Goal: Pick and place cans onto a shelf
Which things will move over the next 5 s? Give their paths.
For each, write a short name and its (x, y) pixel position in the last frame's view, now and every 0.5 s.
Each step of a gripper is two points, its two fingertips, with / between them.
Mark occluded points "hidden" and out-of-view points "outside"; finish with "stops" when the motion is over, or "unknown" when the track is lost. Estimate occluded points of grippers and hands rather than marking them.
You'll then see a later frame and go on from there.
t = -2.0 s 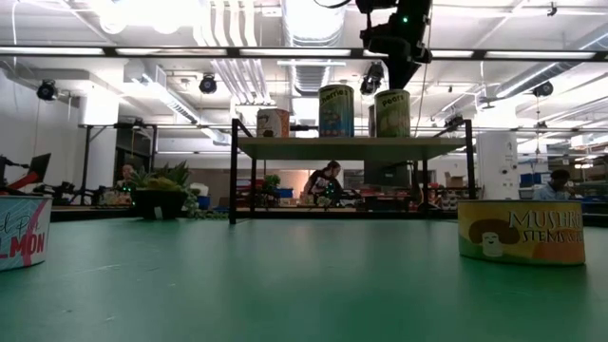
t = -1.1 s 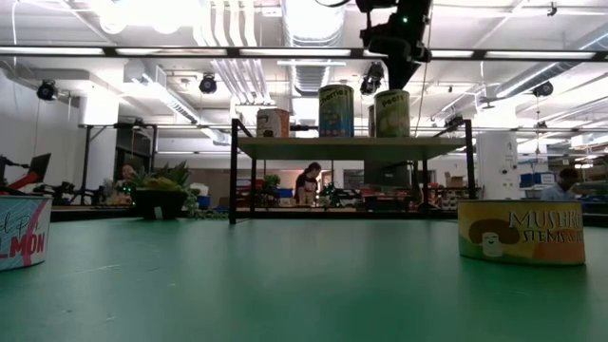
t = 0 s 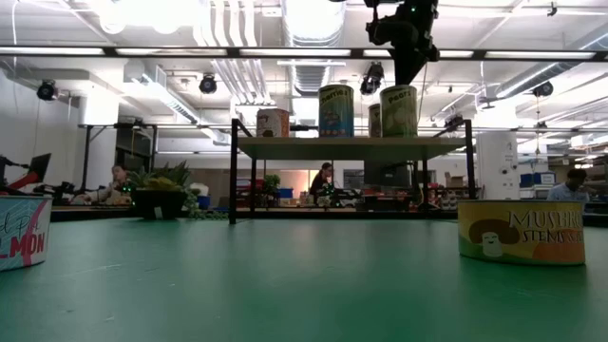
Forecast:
robot's right gripper: (401, 93)/(401, 93) (397, 91)/(398, 91) (399, 86)/(399, 86) (385, 81)/(385, 81) (381, 97)/(381, 97) (382, 107)/(382, 107) (388, 108)/(388, 108) (385, 108)/(385, 108) (385, 101)/(385, 101) (386, 89)/(386, 89) (387, 39)/(387, 39)

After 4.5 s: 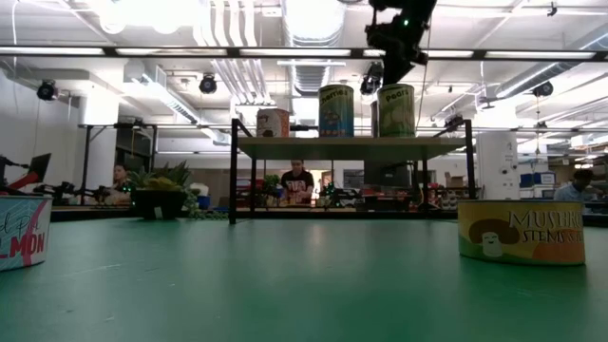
yellow mushroom can: (522, 232) (522, 232) (522, 232) (522, 232) (522, 232) (520, 232) (519, 233) (508, 233) (481, 233) stops
robot's right gripper: (386, 89)/(386, 89) (387, 39)/(387, 39) outside (554, 18)/(554, 18) outside/(606, 98) outside/(574, 134) outside/(527, 220) (565, 217)/(497, 217) (514, 94)/(475, 115) (519, 94)/(464, 123) (599, 218)/(486, 217)

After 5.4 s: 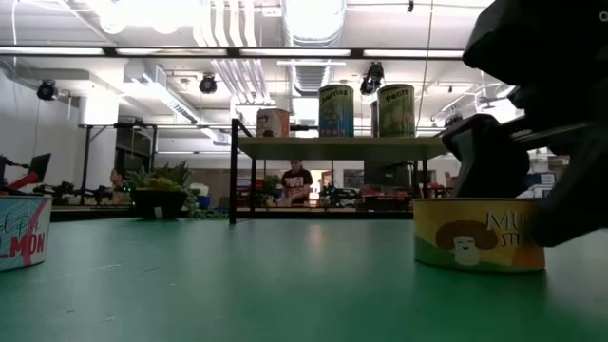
yellow mushroom can: (479, 235) (467, 214) (452, 103) (452, 48) (460, 81) (452, 101) (438, 114) (434, 125) (434, 132) stops
robot's right gripper: (533, 232)/(452, 226) (510, 223)/(449, 220) (494, 92)/(444, 120) (457, 22)/(445, 54) (458, 84)/(466, 95) (449, 93)/(460, 96) (434, 110)/(444, 111) (429, 122)/(440, 121) (439, 102)/(447, 104) (448, 116)/(448, 116) (443, 126)/(443, 126)

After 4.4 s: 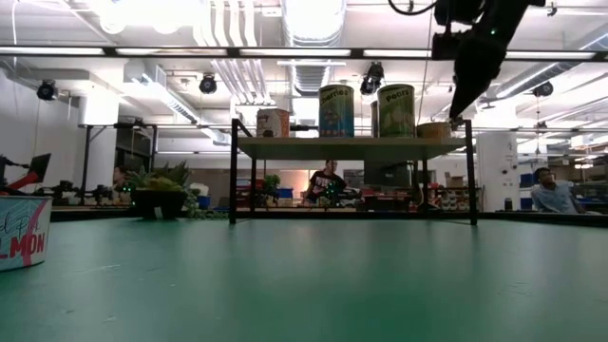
light blue salmon can: (6, 233) (6, 233) (6, 233) (6, 233) (6, 233) (6, 233) (6, 233) (294, 226) (367, 224) stops
robot's left gripper: outside outside outside outside outside outside outside (247, 122)/(247, 122) (352, 49)/(352, 49) (299, 56)/(299, 56) (283, 84)/(283, 84)
robot's right gripper: (452, 112)/(452, 114) (442, 124)/(442, 124) (433, 124)/(433, 124) (430, 122)/(430, 122) (446, 71)/(446, 71) (448, 12)/(448, 12) (436, 35)/(436, 35) (428, 71)/(428, 71) (447, 118)/(447, 118) (446, 153)/(446, 153) (440, 185)/(416, 192)

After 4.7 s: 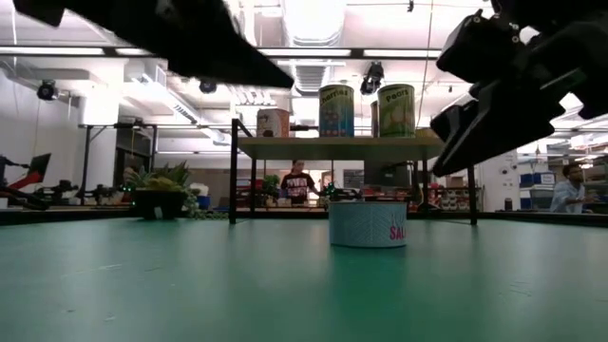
light blue salmon can: (368, 224) (370, 217) (372, 210) (385, 182) (436, 91) (457, 89) (458, 107) (456, 115) (451, 117) (447, 126) (447, 128)
robot's right gripper: (446, 168)/(438, 171) (423, 200)/(395, 203) (380, 222)/(361, 217) (392, 171)/(374, 176) (444, 79)/(440, 96) (449, 78)/(457, 88) (453, 103)/(463, 107) (452, 115)/(464, 118) (448, 112)/(460, 116) (439, 123)/(453, 123) (439, 121)/(454, 117)

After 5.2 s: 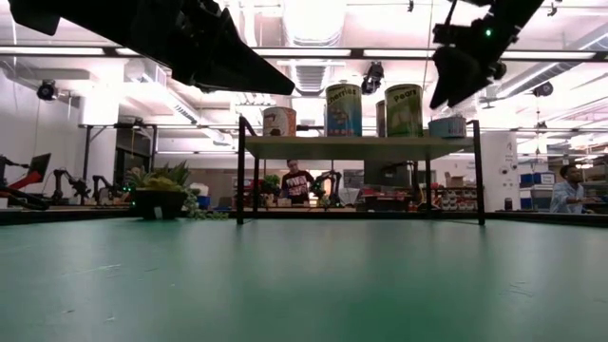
robot's right gripper: (433, 107)/(449, 105) (442, 80)/(454, 87) (455, 94)/(460, 98) (467, 120)/(467, 120) (454, 117)/(454, 117) (451, 128)/(452, 128) (451, 130)/(451, 130) (445, 91)/(445, 91) (446, 101)/(446, 101) (445, 107)/(445, 107) (442, 122)/(442, 122)

